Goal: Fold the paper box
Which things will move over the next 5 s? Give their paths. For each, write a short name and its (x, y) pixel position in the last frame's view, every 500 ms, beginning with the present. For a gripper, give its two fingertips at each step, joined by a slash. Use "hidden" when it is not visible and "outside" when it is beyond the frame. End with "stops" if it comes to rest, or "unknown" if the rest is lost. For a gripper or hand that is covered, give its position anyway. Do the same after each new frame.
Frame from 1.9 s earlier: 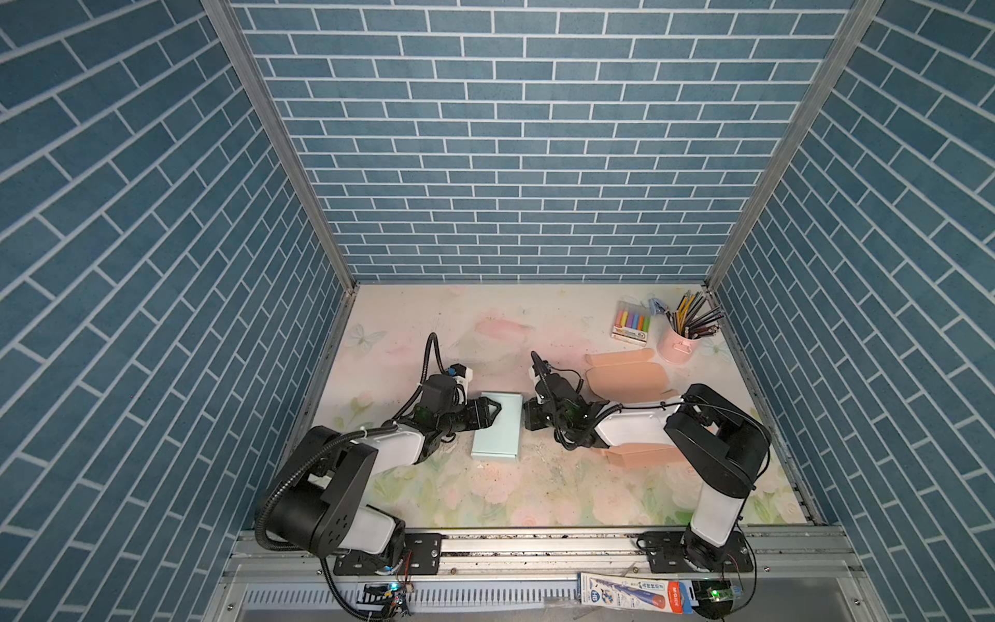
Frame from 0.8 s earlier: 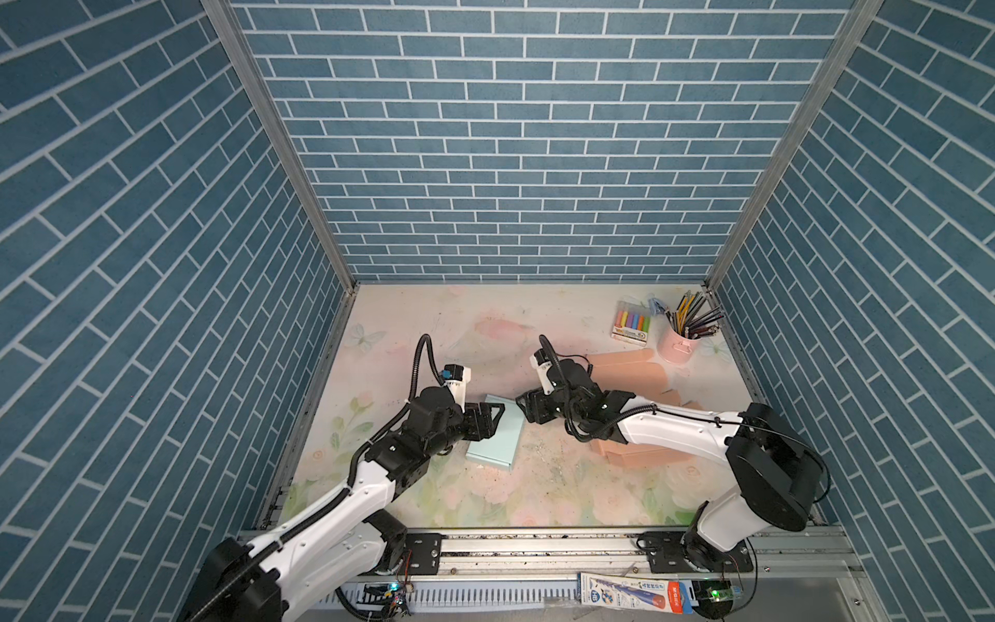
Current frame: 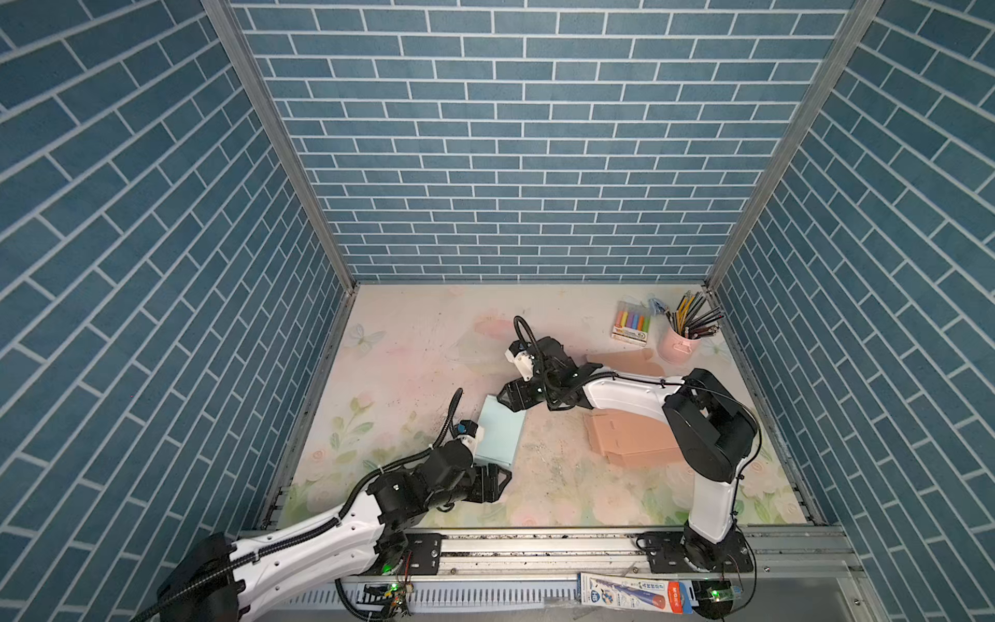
light blue paper box: (497, 431) (497, 426) (494, 417) (496, 393) (497, 360) (497, 336) stops
robot's left gripper: (485, 473)/(510, 476) (487, 461)/(510, 461) (479, 448)/(500, 446) (474, 414)/(493, 410) (471, 373)/(489, 368) (471, 343)/(488, 338) (471, 334)/(487, 329) (468, 334)/(492, 326) (457, 331)/(481, 324) (471, 363)/(497, 360) (472, 391)/(499, 392)
robot's right gripper: (497, 399)/(517, 391) (497, 404)/(513, 397) (503, 405)/(517, 399) (509, 389)/(524, 384) (506, 358)/(520, 356) (507, 338)/(521, 337) (505, 332)/(520, 332) (502, 336)/(523, 337) (509, 338)/(531, 338) (539, 356)/(566, 352) (562, 362)/(586, 357)

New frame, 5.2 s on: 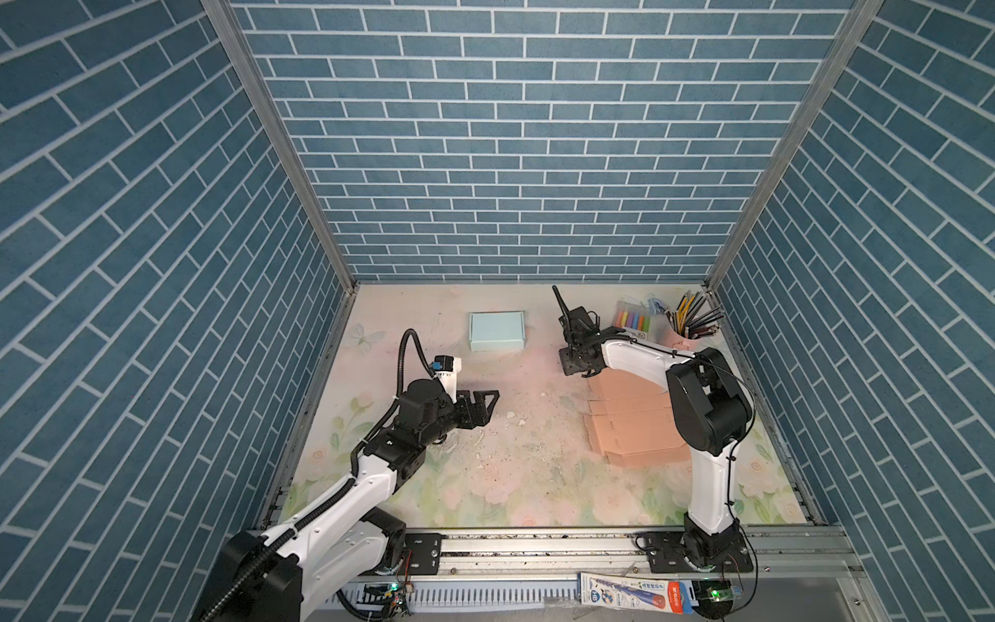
salmon pink cardboard box blank: (641, 409) (641, 409) (641, 409) (645, 411) (615, 417) (584, 423) (565, 428) (557, 431) stops
robot's left gripper: (471, 393)/(498, 394) (471, 393)/(498, 394) (473, 386)/(500, 386) (473, 385)/(500, 385) (466, 383)/(493, 383) (442, 376)/(467, 372) (438, 377)/(462, 370) (446, 379)/(470, 374) (479, 397)/(504, 399) (504, 410)/(528, 418) (509, 413)/(532, 423)
robot's right gripper: (568, 363)/(590, 357) (581, 360)/(597, 355) (586, 359)/(593, 357) (590, 362)/(591, 362) (556, 365)/(557, 365) (514, 401)/(514, 400) (490, 431)/(492, 428) (497, 443)/(509, 419) (542, 418)/(564, 410) (598, 422)/(621, 425) (606, 435)/(624, 442)

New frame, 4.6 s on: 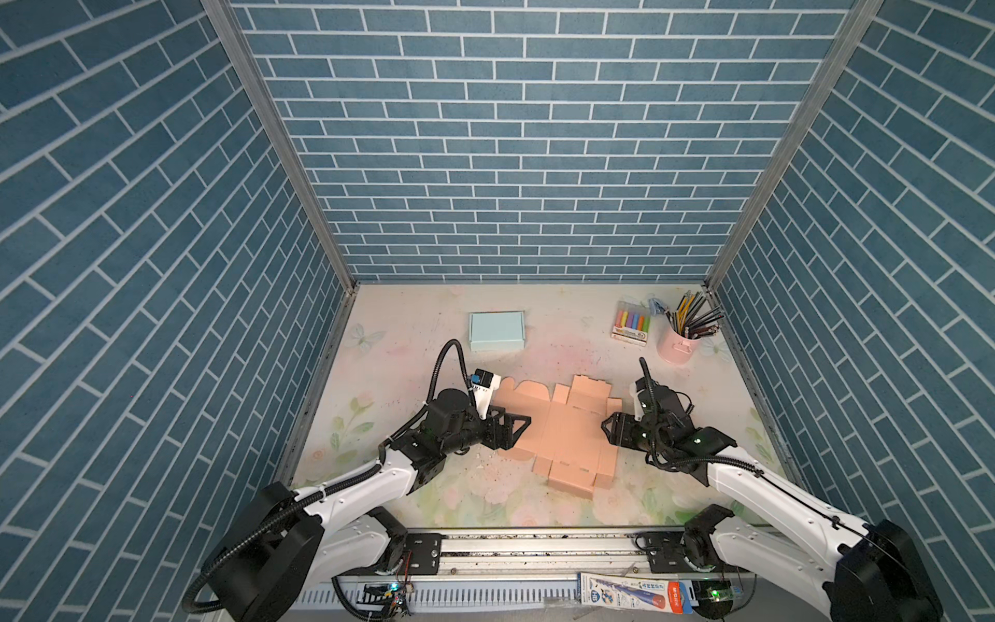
salmon pink cardboard box blank: (557, 431) (557, 431) (556, 431) (551, 431) (548, 432) (543, 435) (537, 440) (536, 441) (535, 441) (528, 442) (518, 444)
robot's left gripper: (506, 411)/(530, 420) (510, 413)/(533, 424) (511, 414)/(534, 425) (511, 414)/(534, 424) (511, 422)/(532, 430) (510, 422)/(532, 429) (505, 421)/(528, 428) (507, 418)/(530, 425) (507, 418)/(528, 424) (519, 415)/(521, 416) (516, 402)/(517, 402)
robot's right gripper: (603, 425)/(624, 430) (605, 435)/(623, 442) (601, 436)/(615, 441) (600, 435)/(609, 439) (599, 434)/(604, 436) (599, 432)/(600, 432) (588, 422)/(593, 423) (585, 430)/(592, 431) (586, 429)/(588, 430) (577, 423)/(578, 423) (566, 419)/(566, 419)

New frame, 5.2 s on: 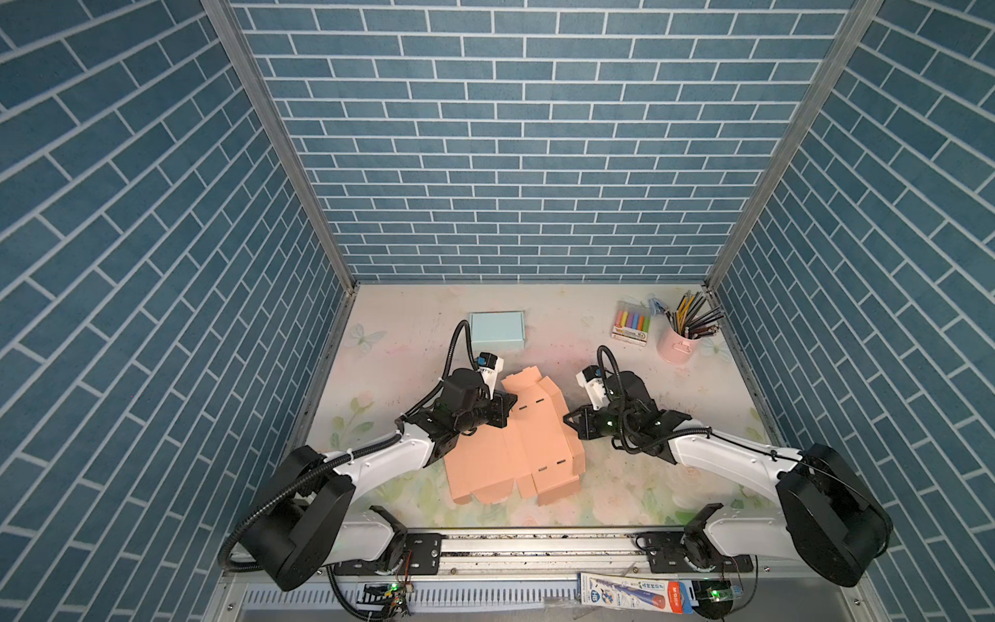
robot's left gripper: (516, 398)/(516, 398) (519, 386)/(519, 386) (526, 378)/(526, 378) (537, 378)/(537, 378) (544, 389)/(544, 390) (542, 392)/(542, 392) (491, 392)/(492, 392) (484, 399)/(485, 399) (492, 399)/(493, 399) (501, 410)/(502, 410) (503, 412)/(503, 412)

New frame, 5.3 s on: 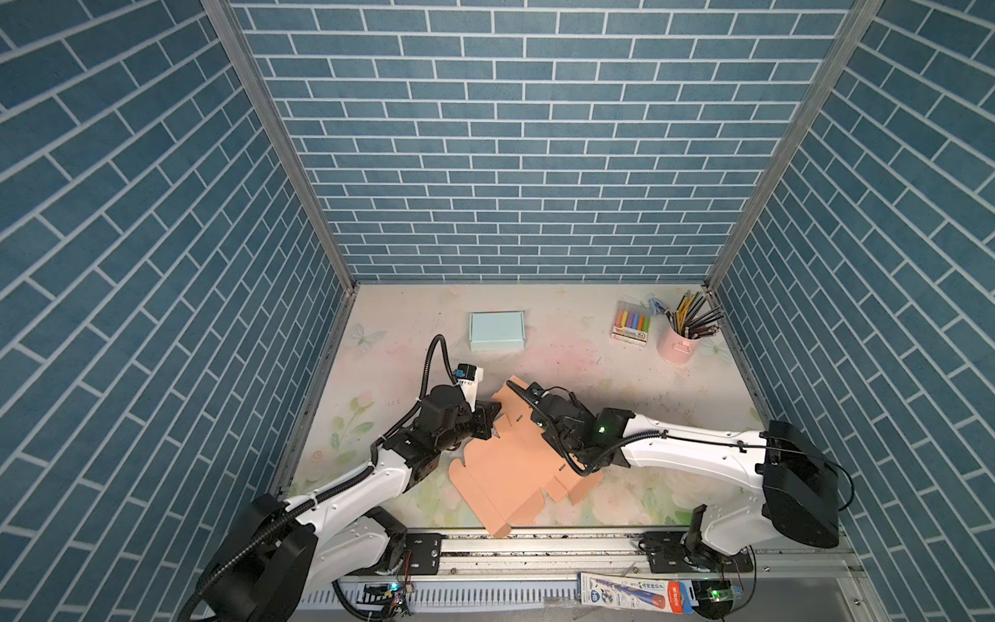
salmon pink cardboard box blank: (524, 456) (528, 461) (529, 465) (531, 464) (537, 461) (541, 460) stops
robot's left gripper: (500, 405)/(500, 405) (474, 393)/(474, 393) (479, 395)/(479, 395) (489, 402)/(489, 402) (497, 409)/(498, 409) (486, 408)/(487, 408) (494, 404)/(495, 404) (498, 412)/(500, 412) (501, 431)/(506, 433) (497, 427)/(509, 431) (503, 422)/(515, 428)

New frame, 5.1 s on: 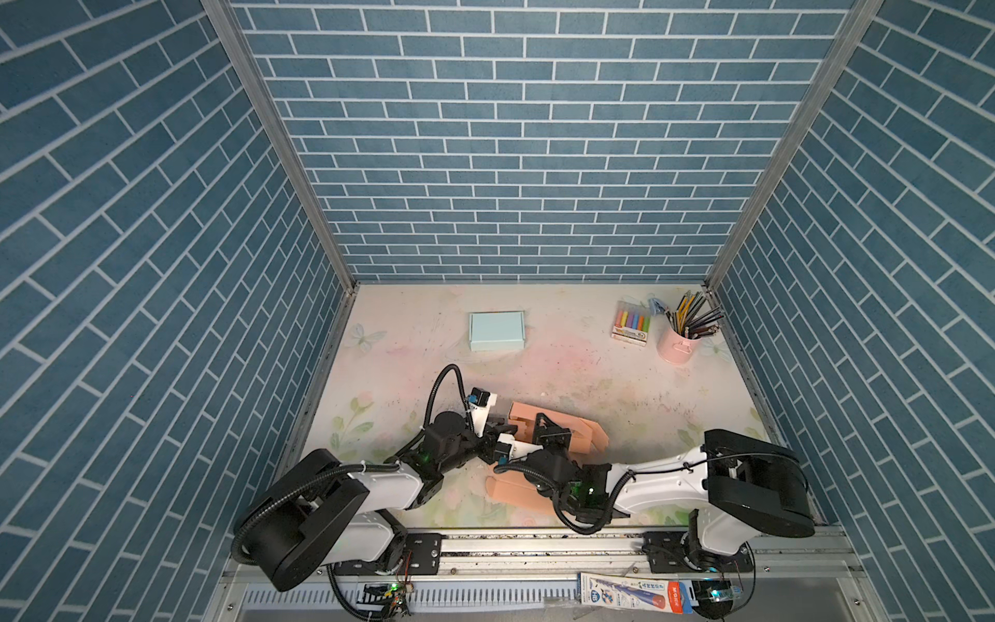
salmon pink cardboard box blank: (546, 460) (546, 462) (546, 462) (547, 463) (541, 466) (535, 468) (534, 468) (533, 468) (530, 468) stops
robot's right gripper: (540, 416)/(540, 415) (542, 418)/(542, 417) (543, 418)/(543, 418) (544, 419)/(544, 418) (545, 419)/(545, 418) (539, 433)/(553, 408) (552, 391)/(573, 374) (535, 414)/(551, 405) (526, 424)/(535, 420) stops

